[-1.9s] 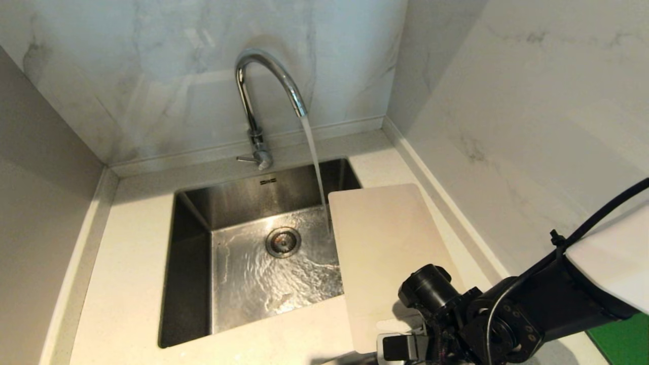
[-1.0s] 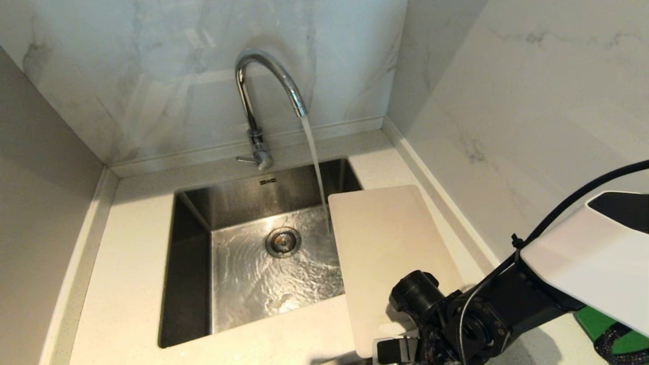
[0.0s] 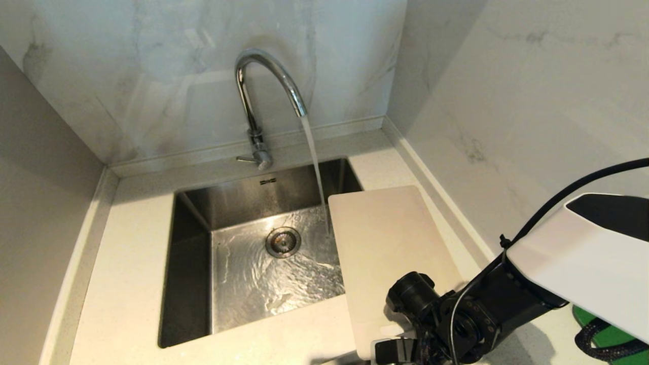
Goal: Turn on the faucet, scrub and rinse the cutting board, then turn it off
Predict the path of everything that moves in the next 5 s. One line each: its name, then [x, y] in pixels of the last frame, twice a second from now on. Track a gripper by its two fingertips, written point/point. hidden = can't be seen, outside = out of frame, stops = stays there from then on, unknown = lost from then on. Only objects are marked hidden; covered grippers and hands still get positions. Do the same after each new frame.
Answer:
beige cutting board: [396, 267] [396, 266] [396, 265] [395, 263] [396, 266] [396, 267] [396, 272] [399, 272] [408, 264] [424, 256] [440, 253]
robot's right gripper: outside/[423, 338] outside/[416, 330] outside/[414, 328] outside/[407, 324] outside/[404, 327] outside/[404, 333] outside/[407, 351] [411, 360]/[409, 349] [418, 336]/[417, 326] [441, 309]/[439, 300] [459, 284]/[457, 277]

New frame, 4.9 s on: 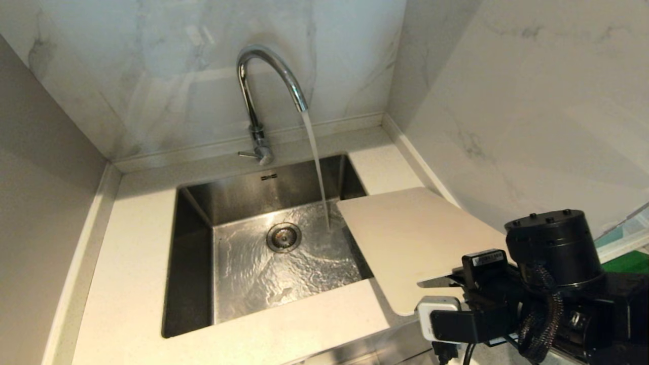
beige cutting board: [439, 253] [443, 248] [446, 243] [419, 252] [394, 252] [370, 240] [348, 238] [328, 226] [316, 218] [308, 213] [312, 202]
robot's right gripper: [456, 287]/[454, 280] [476, 269]/[474, 262] [486, 273]/[485, 265] [477, 284]/[475, 277] [465, 261]/[463, 254] [438, 233]/[434, 228] [404, 229]/[399, 227] [378, 214]/[374, 212] [358, 208]/[354, 207] [349, 212]/[345, 211] [349, 200]/[345, 199]

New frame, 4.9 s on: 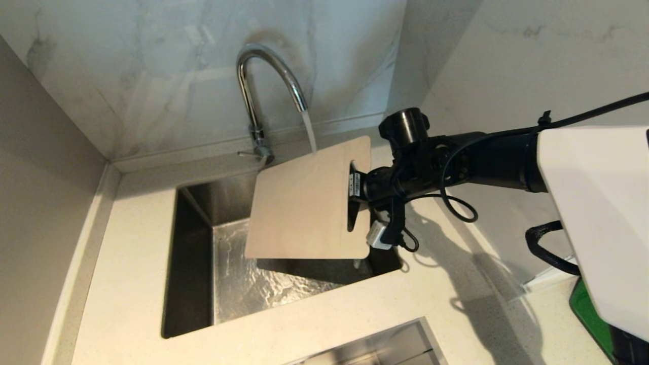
beige cutting board: [312, 203] [311, 200] [311, 201] [312, 202] [312, 207] [314, 221] [316, 217] [321, 220] [322, 220] [319, 217] [316, 216]
robot's left gripper: outside outside outside outside outside outside outside outside outside outside [14, 82]/[15, 82]
robot's right gripper: [350, 201]/[346, 199] [349, 196]/[345, 195] [349, 195]/[346, 194] [350, 195]/[346, 194] [351, 199]/[347, 198] [354, 210]/[350, 209] [359, 209]/[355, 208] [367, 211]/[363, 210] [368, 210]/[364, 209] [365, 208]/[361, 207] [363, 209]/[359, 208]

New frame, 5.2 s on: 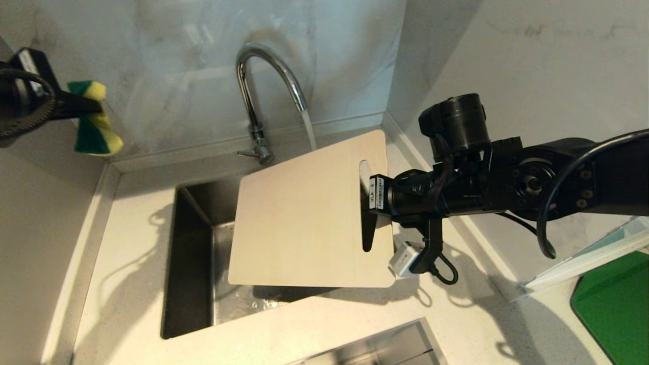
beige cutting board: [314, 216] [279, 210] [263, 212] [262, 214] [268, 214] [278, 215] stops
yellow and green sponge: [94, 120] [191, 161] [228, 181] [252, 174] [254, 181] [245, 191] [226, 200] [214, 203] [211, 196] [240, 194] [277, 207]
robot's left gripper: [98, 116]/[99, 115] [199, 158]/[199, 157] [232, 181]/[232, 180] [253, 164]/[254, 163] [255, 178]/[255, 178] [241, 190]/[242, 189] [222, 199]/[223, 199] [215, 204]/[215, 203] [211, 197]/[212, 197] [242, 180]/[243, 179] [282, 208]/[283, 207]
robot's right gripper: [362, 207]/[358, 206] [332, 202]/[327, 201] [316, 203]/[311, 202] [315, 204]/[310, 203] [315, 205]/[310, 204] [315, 204]/[311, 203] [315, 202]/[311, 201] [317, 205]/[313, 204] [319, 205]/[315, 204] [323, 206]/[319, 204] [324, 208]/[320, 206]

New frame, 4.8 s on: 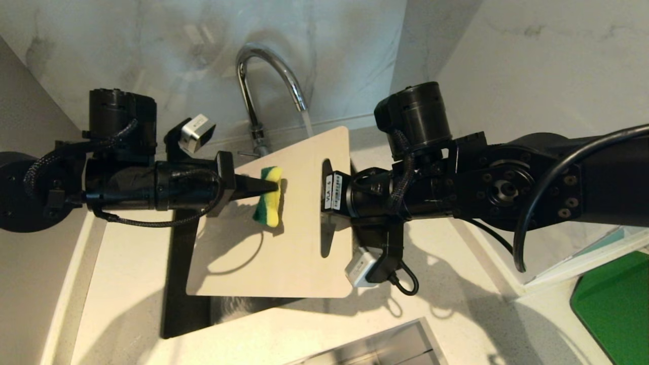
beige cutting board: [276, 218] [290, 217] [303, 213] [306, 209] [309, 206] [307, 208] [303, 208] [303, 206] [307, 204] [312, 202] [315, 200]
yellow and green sponge: [269, 197] [286, 221] [271, 221] [256, 225] [242, 228] [236, 223] [271, 233] [281, 238] [271, 243] [258, 250] [241, 257]
robot's left gripper: [272, 193]/[272, 192] [286, 218]/[286, 218] [269, 220]/[269, 220] [254, 224]/[255, 224] [241, 229]/[241, 228] [240, 220]/[240, 220] [276, 217]/[277, 216] [289, 237]/[289, 237] [278, 237]/[279, 237] [261, 244]/[262, 244] [239, 257]/[239, 257]
robot's right gripper: [323, 208]/[319, 206] [328, 206]/[324, 205] [334, 202]/[330, 200] [340, 197]/[337, 196] [342, 195]/[339, 194] [343, 198]/[340, 196] [343, 198]/[339, 197] [347, 195]/[343, 193] [348, 193]/[344, 191] [349, 191]/[346, 189] [352, 187]/[348, 186]

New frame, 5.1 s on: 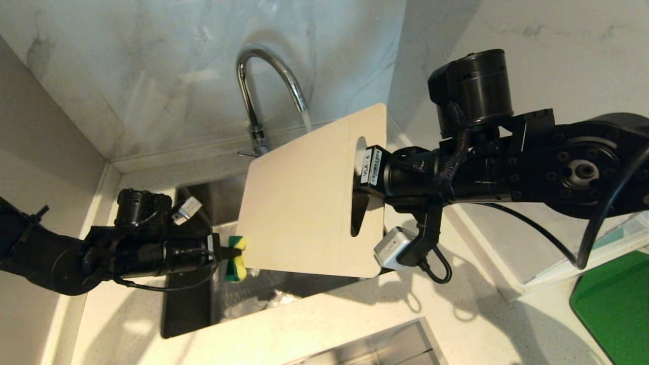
beige cutting board: [315, 199] [316, 203] [316, 211] [322, 212] [347, 217] [395, 223] [455, 238] [486, 271] [484, 291] [477, 300] [474, 288]
yellow and green sponge: [236, 259] [225, 258] [214, 237] [194, 208] [180, 192] [175, 186] stops
robot's left gripper: [235, 257]/[236, 256] [225, 255]/[226, 255] [216, 234]/[217, 234] [195, 202]/[195, 202] [177, 186]/[178, 185] stops
robot's right gripper: [353, 187]/[349, 185] [357, 191]/[353, 189] [363, 200]/[359, 199] [370, 204]/[366, 202] [389, 205]/[385, 203] [440, 213]/[437, 210] [539, 232]/[538, 227] [569, 312]/[570, 305] [548, 346]/[549, 340] [519, 329]/[519, 323] [513, 315]/[512, 309]

